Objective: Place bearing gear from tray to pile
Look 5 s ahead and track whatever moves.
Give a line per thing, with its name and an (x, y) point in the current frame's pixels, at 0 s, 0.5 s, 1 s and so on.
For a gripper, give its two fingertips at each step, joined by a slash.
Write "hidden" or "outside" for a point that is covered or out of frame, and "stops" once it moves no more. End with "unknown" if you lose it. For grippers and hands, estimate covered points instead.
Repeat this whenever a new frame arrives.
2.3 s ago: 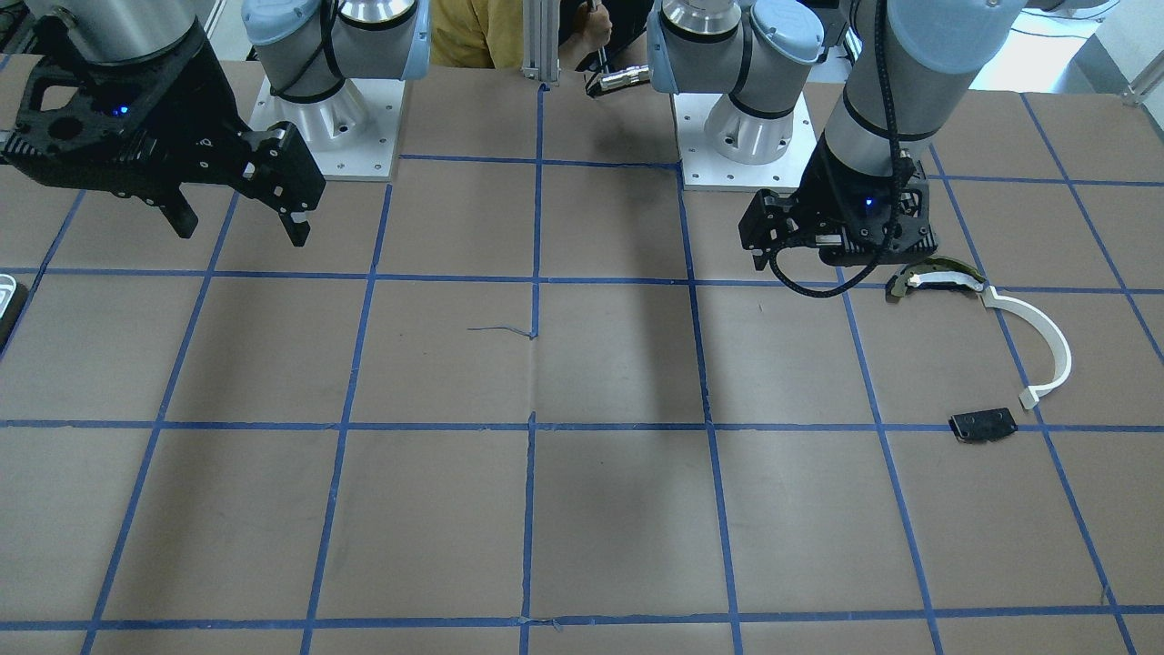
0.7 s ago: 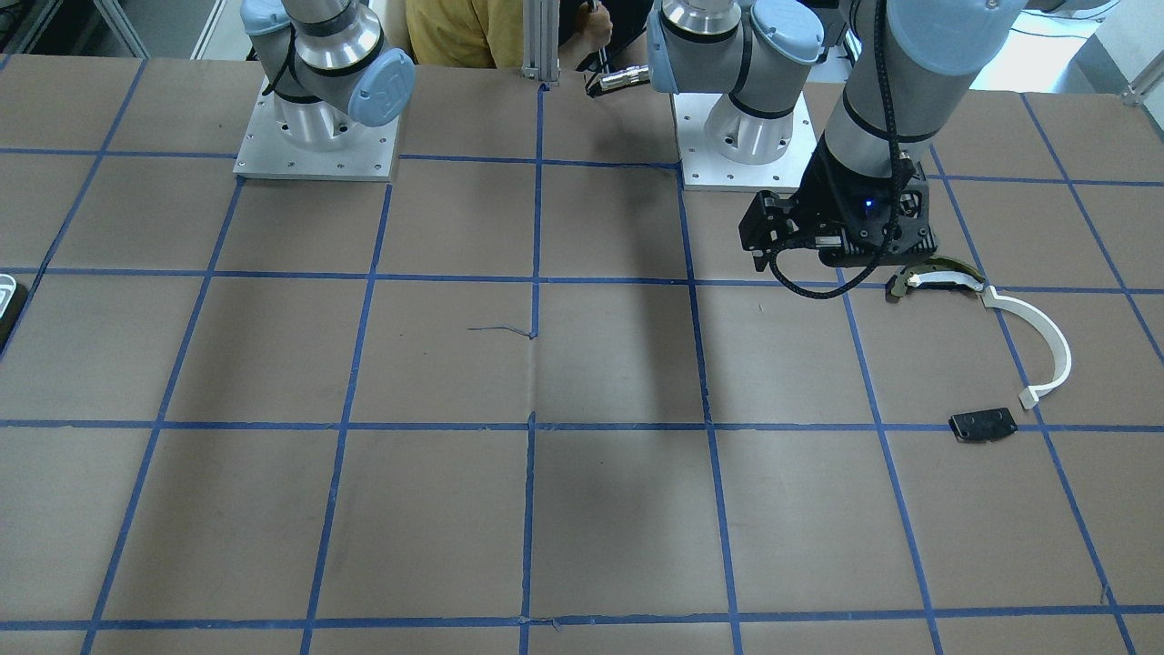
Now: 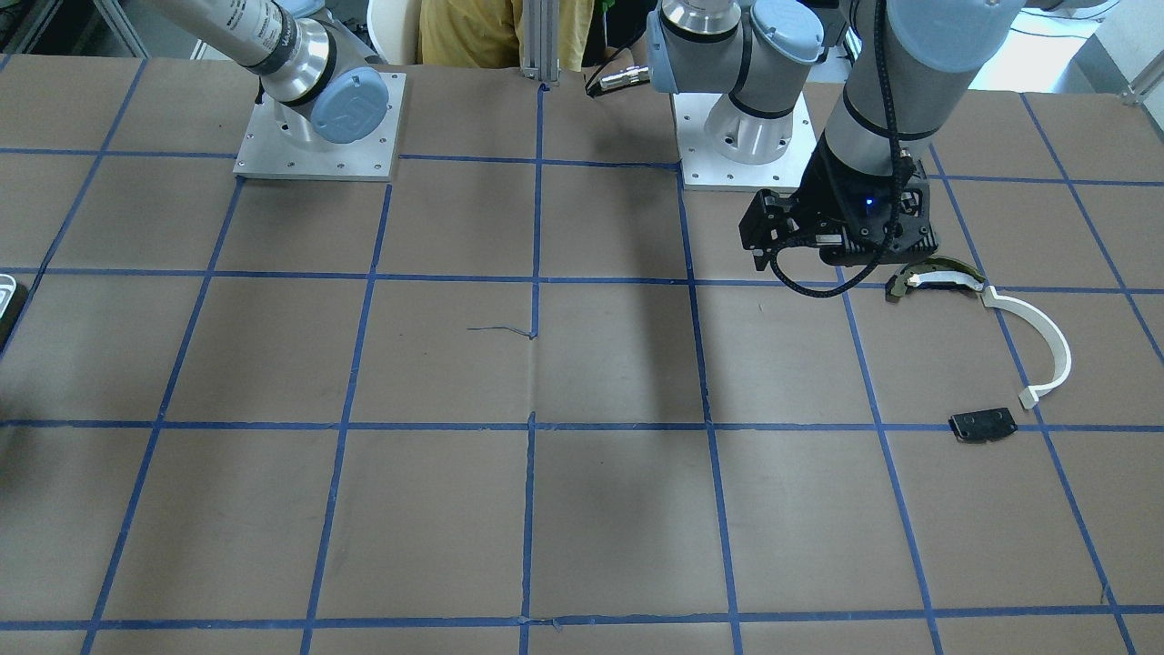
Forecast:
robot's right gripper: outside outside outside outside outside outside outside outside (165, 452)/(142, 456) (495, 408)/(476, 406) (581, 378)/(563, 375)

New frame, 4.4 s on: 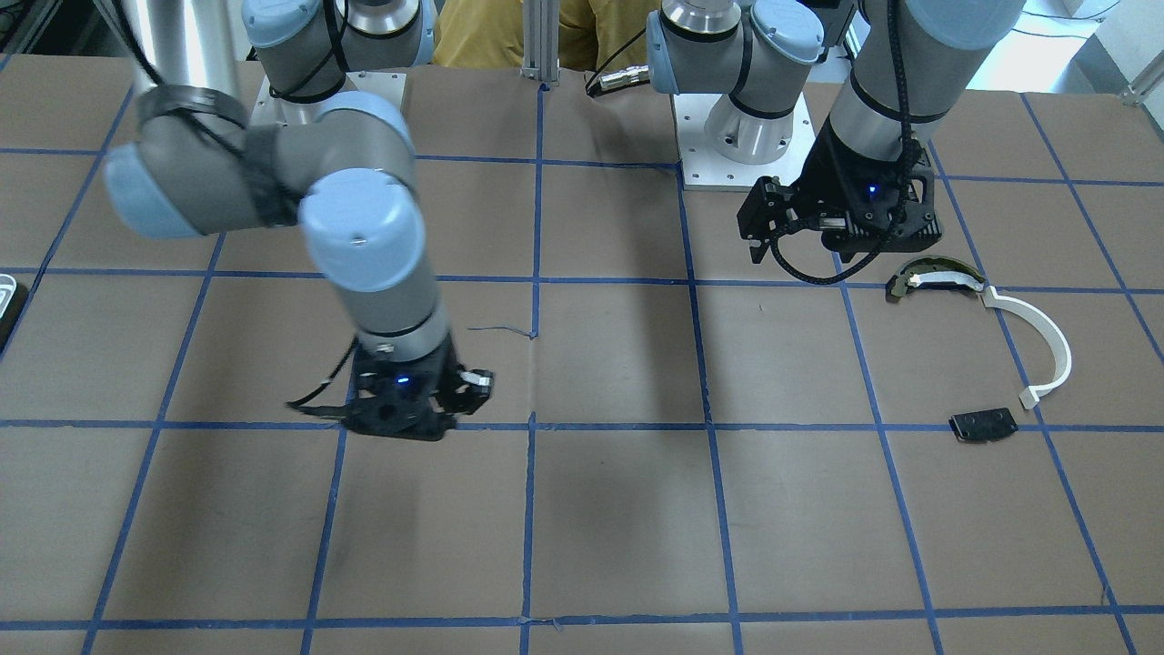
robot's left gripper: (836, 258)/(756, 258) (835, 250)/(756, 252) (832, 264)/(754, 265) (773, 313)/(696, 312) (680, 379)/(608, 369) (644, 405)/(580, 392) (640, 409)/(580, 395) (625, 407)/(594, 400) (621, 405)/(605, 402) (743, 406)/(725, 404) (947, 382)/(928, 382)
robot's right gripper: (437, 423)/(417, 421) (578, 379)/(561, 377) (552, 395)/(496, 388) (266, 389)/(182, 396) outside outside outside outside outside outside outside

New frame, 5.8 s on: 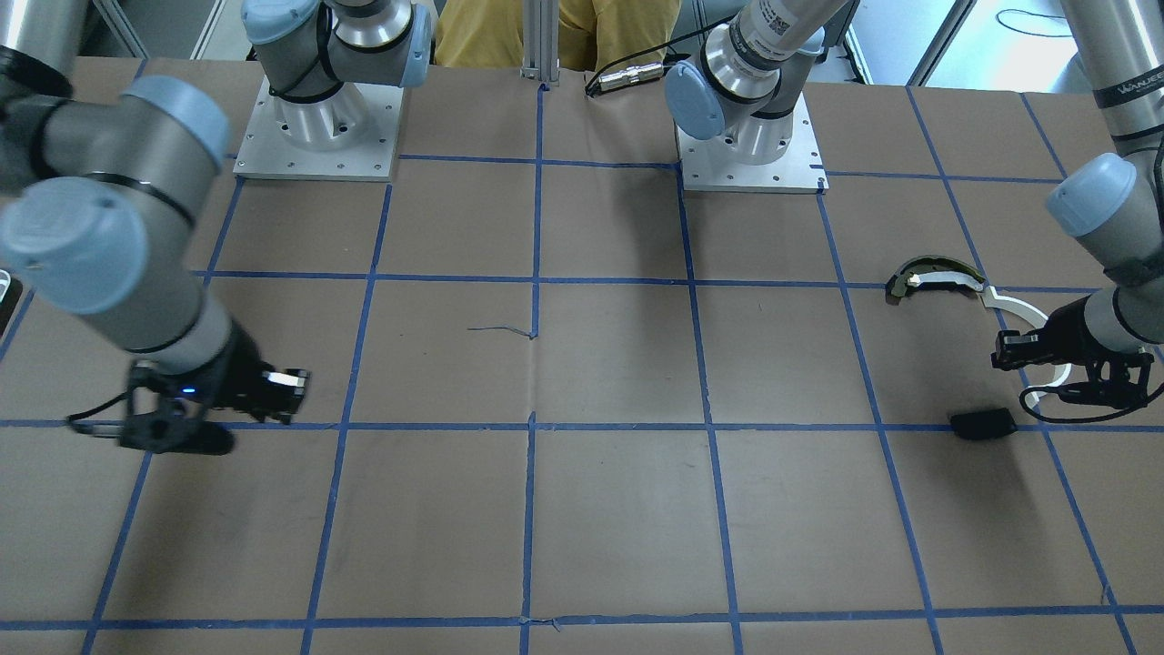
robot's left gripper: (1008, 362)/(993, 361) (999, 361)/(985, 359) (998, 361)/(974, 359) (1015, 362)/(959, 357) (928, 413)/(860, 408) (733, 423)/(663, 411) (633, 421)/(568, 405) (604, 429)/(543, 412) (597, 426)/(550, 413) (581, 422)/(566, 418) (648, 435)/(631, 432)
robot's right gripper: (284, 414)/(264, 413) (547, 411)/(530, 408) (574, 407)/(544, 404) (449, 393)/(372, 395) (302, 270)/(208, 273) (297, 204)/(197, 209) (306, 249)/(208, 253) (308, 262)/(212, 266) (328, 260)/(235, 267) stops

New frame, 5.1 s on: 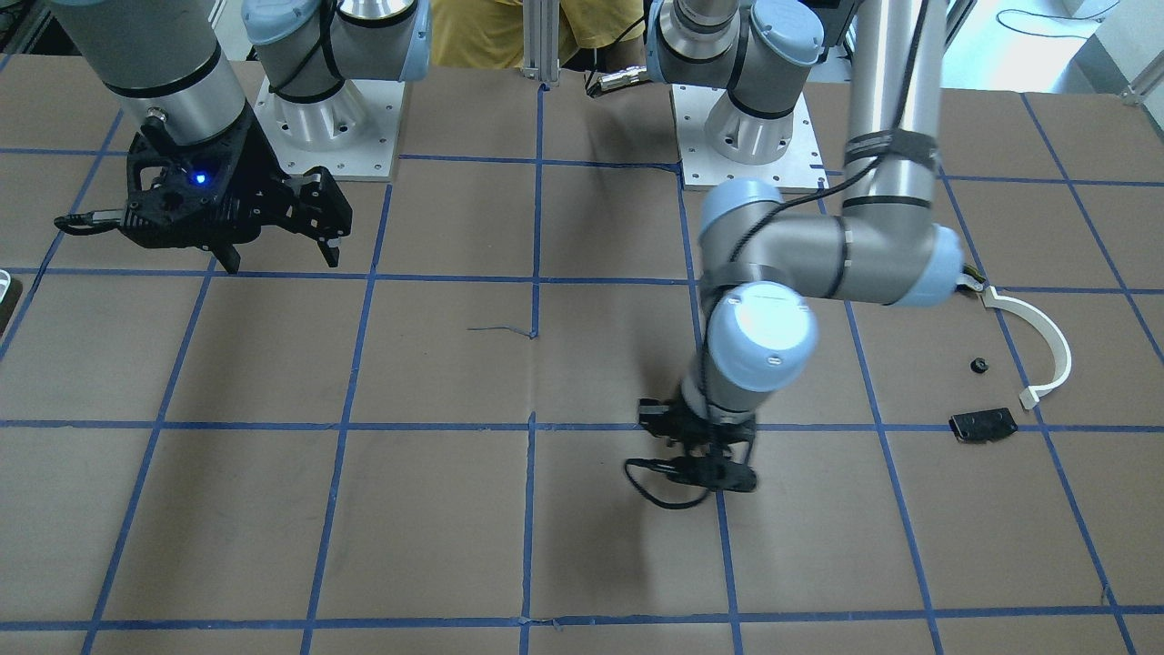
robot's left gripper: (682, 440)/(665, 437) (904, 430)/(886, 427) (989, 389)/(973, 386) (986, 383)/(972, 381) (982, 376)/(968, 375) (981, 369)/(968, 368) (978, 365)/(959, 363) (997, 361)/(945, 357) (990, 357)/(941, 354) (982, 357)/(943, 355) (1002, 361)/(948, 358)
robot's right gripper: (332, 260)/(241, 266) (329, 261)/(238, 267) (329, 263)/(238, 269) (327, 254)/(236, 258) (326, 237)/(236, 237) stops

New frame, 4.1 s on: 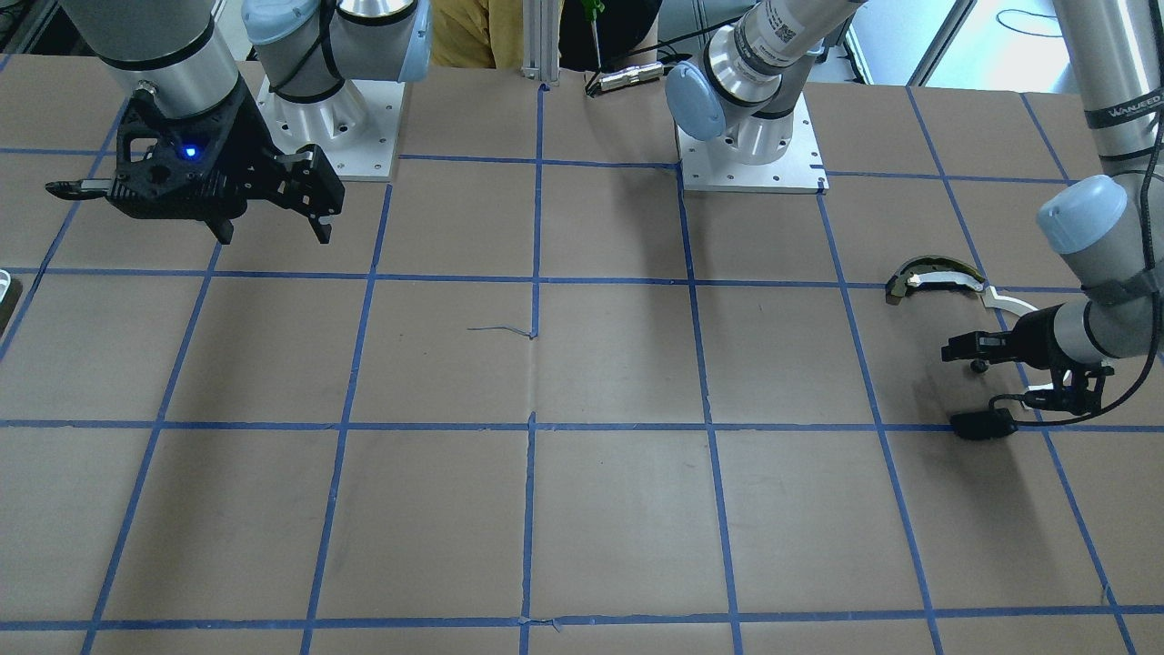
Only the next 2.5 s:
robot's left gripper: (988, 357)/(941, 354) (980, 357)/(944, 355) (1004, 368)/(946, 364) (983, 373)/(908, 371) (885, 299)/(800, 291) (837, 267)/(754, 260)

